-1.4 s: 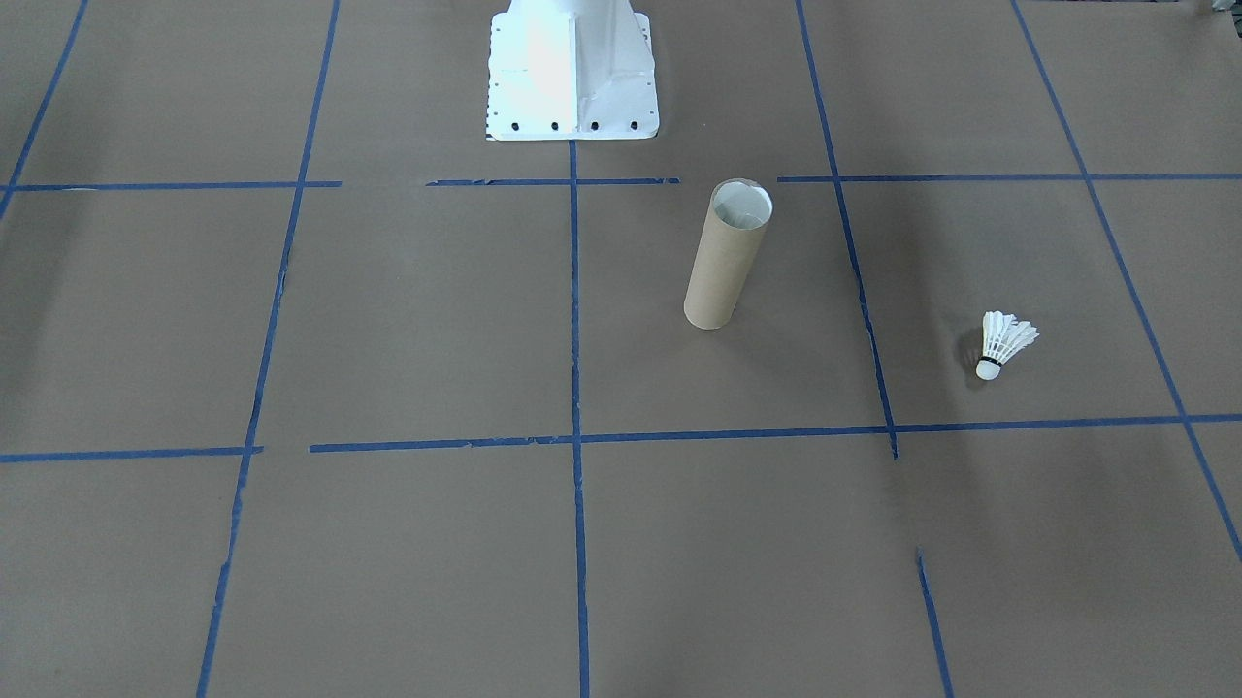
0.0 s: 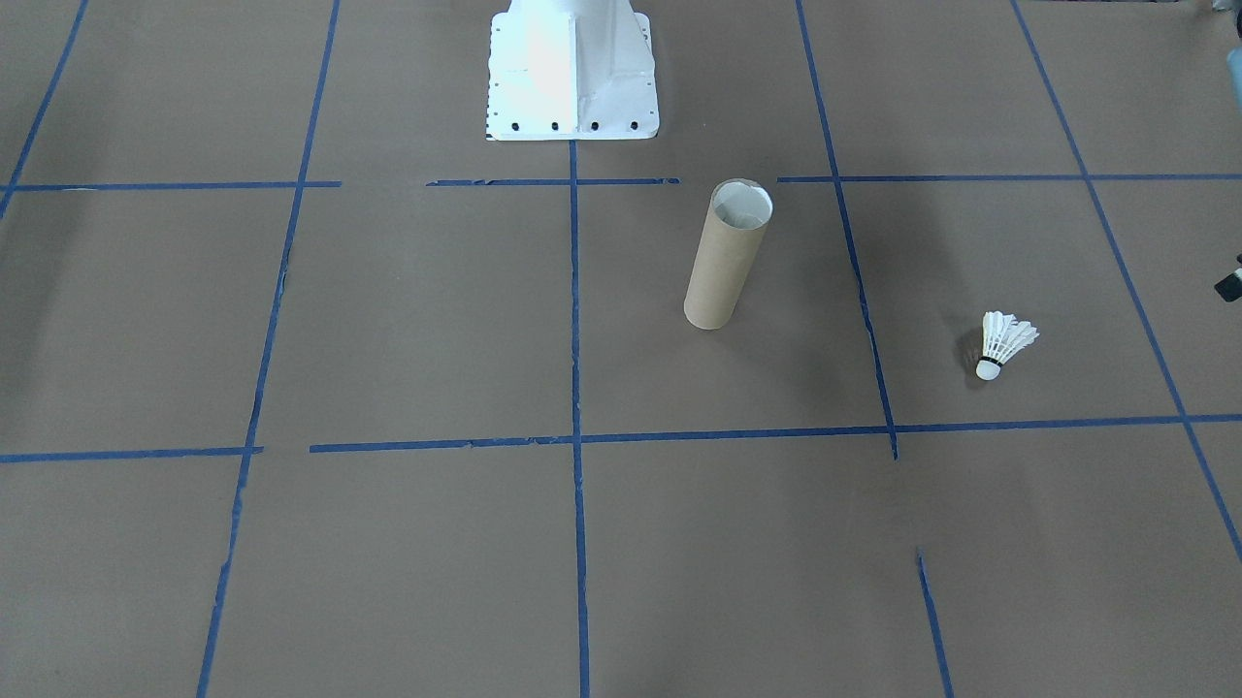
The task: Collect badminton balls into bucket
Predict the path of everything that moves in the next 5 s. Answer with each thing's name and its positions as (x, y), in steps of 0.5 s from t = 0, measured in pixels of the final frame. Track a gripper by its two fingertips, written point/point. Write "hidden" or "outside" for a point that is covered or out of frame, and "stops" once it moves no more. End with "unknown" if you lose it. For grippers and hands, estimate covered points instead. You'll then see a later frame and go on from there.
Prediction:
white feather shuttlecock: (1003, 341) (1003, 341) (1003, 341) (1003, 341) (1003, 341) (1003, 341) (1003, 341) (997, 335) (988, 326) (986, 304) (986, 272)
black two-finger gripper: (1219, 289)/(1226, 297) (1142, 285)/(1149, 292) (1065, 282)/(1072, 287) (1012, 282)/(1019, 286) (1020, 294)/(1026, 298) (1008, 309)/(1014, 313) (993, 325)/(999, 329) (985, 324)/(991, 328) (979, 317)/(985, 321) (977, 295)/(984, 299) (976, 262)/(983, 266)

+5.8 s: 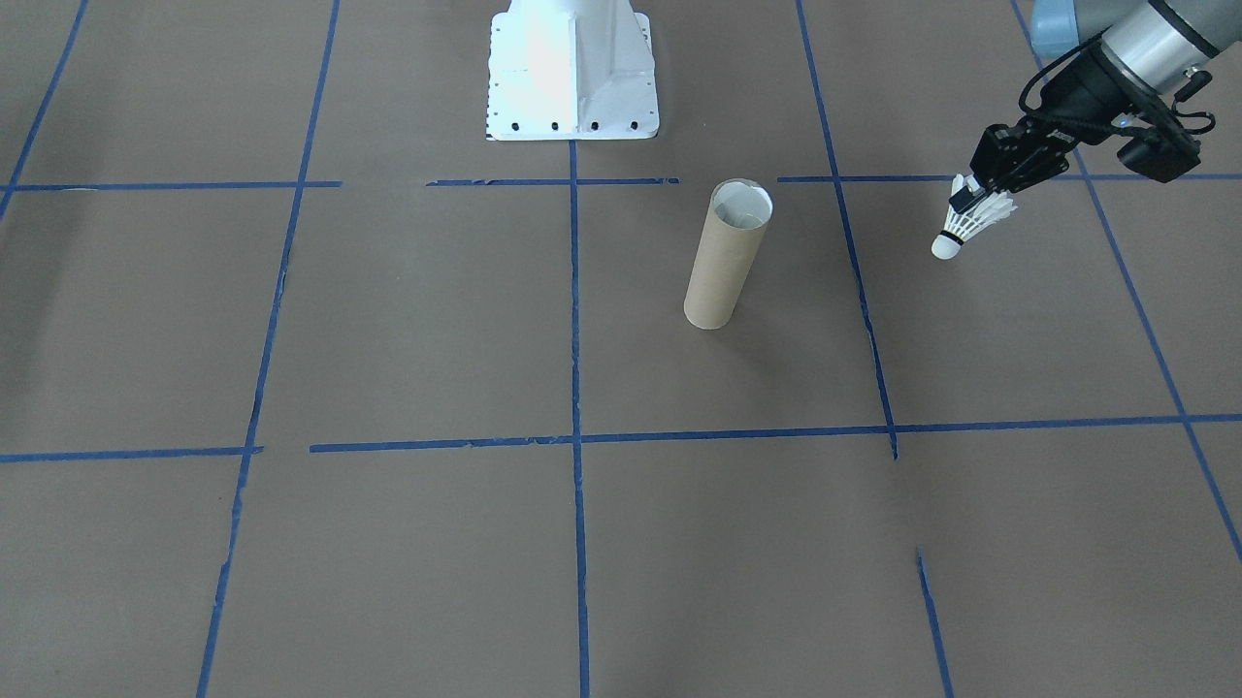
white feather shuttlecock: (974, 213) (936, 193) (899, 172) (870, 162) (857, 174) (810, 162) (774, 158) (765, 173) (757, 189) (748, 199) (741, 204)
black two-finger gripper: (957, 202)/(965, 205) (914, 180)/(922, 183) (871, 157)/(879, 161) (837, 147)/(846, 150) (820, 161)/(831, 160) (778, 150)/(790, 148) (746, 143)/(760, 141) (741, 147)/(758, 148) (736, 151)/(756, 154) (717, 147)/(763, 154) (714, 154)/(796, 167)

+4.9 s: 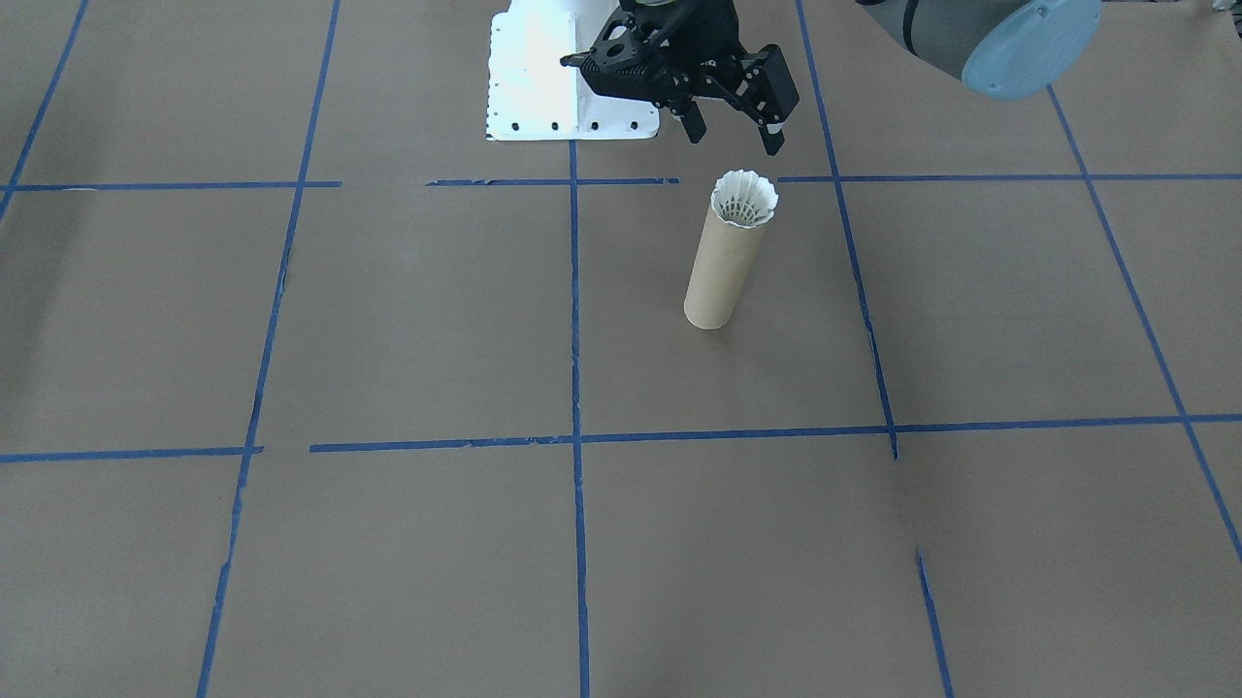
black two-finger gripper: (695, 138)/(774, 149) (789, 215)/(880, 236) (883, 293)/(985, 322) (951, 349)/(1062, 384) outside outside outside outside outside outside outside

